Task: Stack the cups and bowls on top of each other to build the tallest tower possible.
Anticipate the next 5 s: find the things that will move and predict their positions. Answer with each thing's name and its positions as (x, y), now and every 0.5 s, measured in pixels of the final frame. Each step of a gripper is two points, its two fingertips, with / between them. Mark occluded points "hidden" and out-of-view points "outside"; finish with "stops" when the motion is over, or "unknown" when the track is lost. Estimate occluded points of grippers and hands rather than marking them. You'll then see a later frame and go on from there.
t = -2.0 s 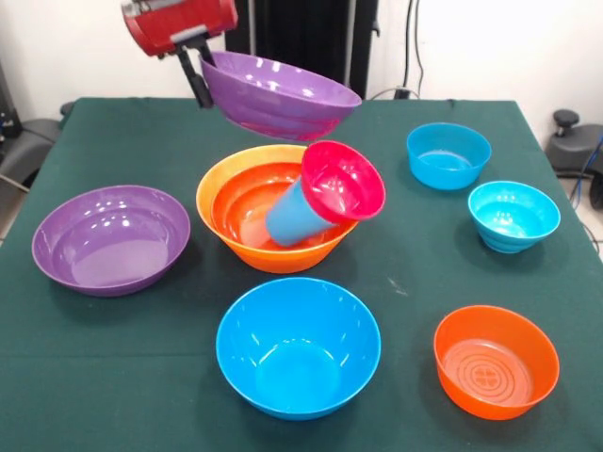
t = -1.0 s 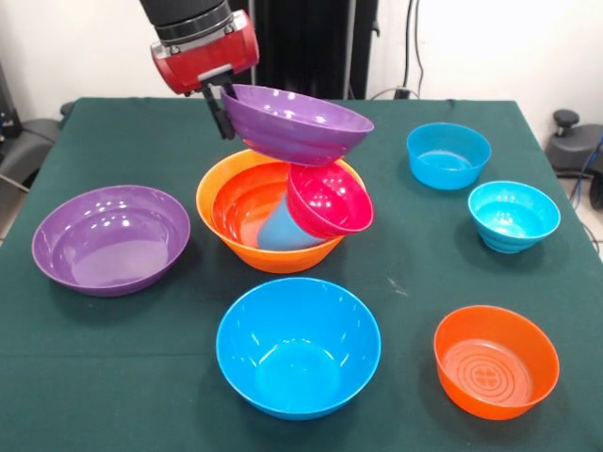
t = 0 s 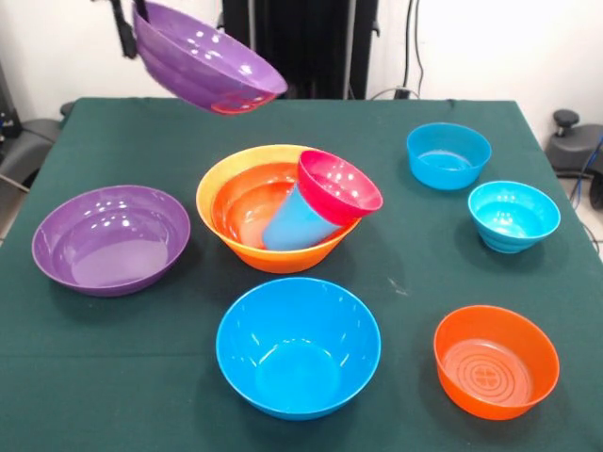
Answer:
purple bowl: (206, 57) (182, 81) (219, 110) (216, 111) (159, 110) (153, 117) (182, 113) (181, 107) (172, 108) (217, 136) (232, 137)
small pink bowl: (338, 187) (334, 177) (334, 173) (338, 171) (332, 175) stops
gripper: (146, 58)/(146, 58) (119, 75)/(119, 75) (183, 102)/(183, 102) (172, 97)/(172, 97) (96, 90)/(96, 90) (102, 97)/(102, 97) (145, 95)/(145, 95) (136, 78)/(136, 78) (139, 77)/(139, 77) (196, 102)/(196, 102) (206, 98)/(206, 98)

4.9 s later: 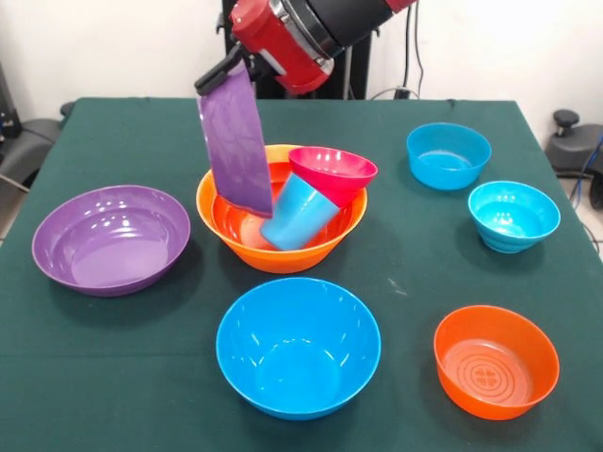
purple bowl: (235, 139) (204, 112) (188, 98) (184, 96) (200, 99) (230, 113) (241, 122) (260, 104) (248, 61) (211, 43) (186, 68)
gripper: (210, 103)/(210, 103) (179, 67)/(179, 67) (167, 48)/(167, 48) (167, 45)/(167, 45) (184, 49)/(184, 49) (214, 60)/(214, 60) (231, 77)/(215, 39) (256, 56)/(244, 12) outside outside (164, 9)/outside

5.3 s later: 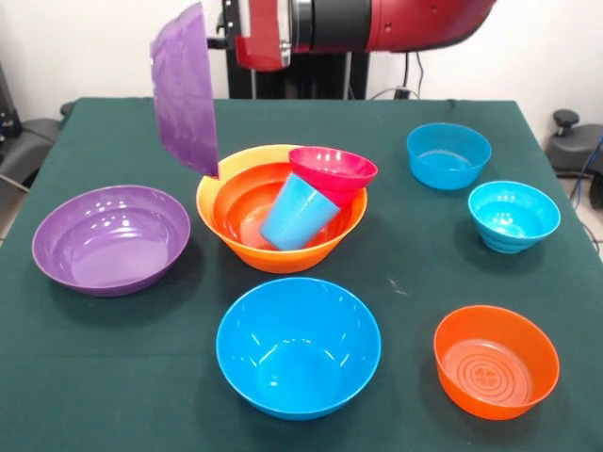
purple bowl: (185, 90) (177, 119) (176, 126) (182, 138) (187, 146) (203, 135) (234, 105) (285, 146) (357, 202) (388, 222) (380, 211)
gripper: (163, 38)/outside (164, 70)/(157, 28) (162, 81)/(157, 41) (168, 91)/(163, 54) (172, 101)/(168, 66) (188, 93)/(188, 57) (215, 47)/(222, 9) (242, 63)/(250, 19) (351, 162)/(336, 113) (374, 186)/(341, 146) (361, 167)/(335, 124)

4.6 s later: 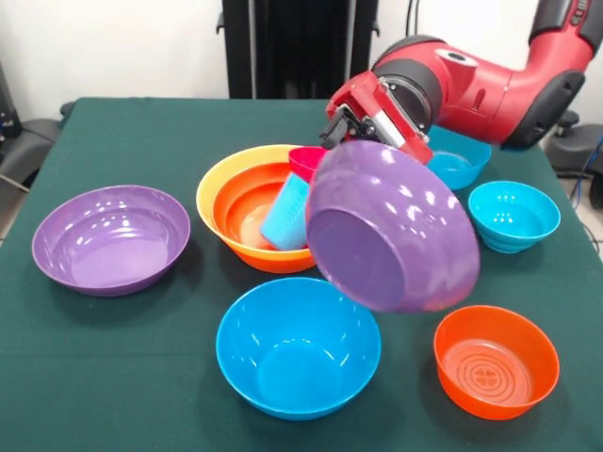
purple bowl: (392, 227) (377, 207) (289, 184) (233, 165) (235, 164) (240, 161) (205, 137) (203, 136) (195, 140) (169, 127) (160, 111)
gripper: (373, 188)/(341, 148) (355, 159)/(329, 114) (276, 121)/(242, 79) (222, 112)/(191, 71) (214, 113)/(188, 71) (209, 111)/(185, 69) (193, 98)/(171, 56) (183, 91)/(162, 49) (163, 91)/(143, 51) (147, 85)/(132, 46) (143, 72)/(134, 33)

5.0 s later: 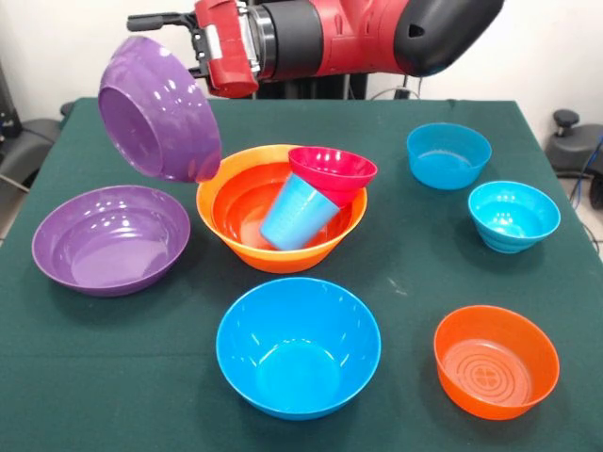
purple bowl: (160, 111) (167, 128) (124, 176) (99, 210) stops
gripper: (143, 72)/(134, 33) (149, 70)/(143, 32) (154, 74)/(153, 37) (162, 74)/(165, 39) (166, 93)/(166, 57) (202, 175)/(180, 143) (285, 195)/(250, 180) (280, 180)/(243, 175) (229, 153)/(191, 150) (200, 121)/(164, 123) (117, 102)/(81, 105)

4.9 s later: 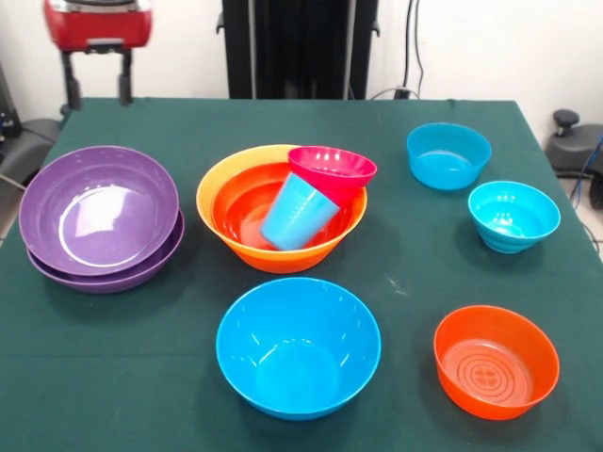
purple bowl: (99, 210) (99, 210) (99, 210) (99, 210) (99, 210) (103, 208) (109, 204) (115, 210) stops
purple bowl: (106, 238) (106, 238) (106, 238) (106, 238) (106, 238) (111, 234) (121, 227) stops
gripper: (129, 104)/(93, 107) (105, 109)/(70, 114) (132, 130)/(103, 141) (139, 142)/(120, 156) (136, 151)/(120, 167) (137, 161)/(122, 177) (129, 166)/(113, 182) (136, 191)/(118, 207) (171, 200)/(150, 217) (187, 194)/(165, 211) (200, 193)/(181, 211)

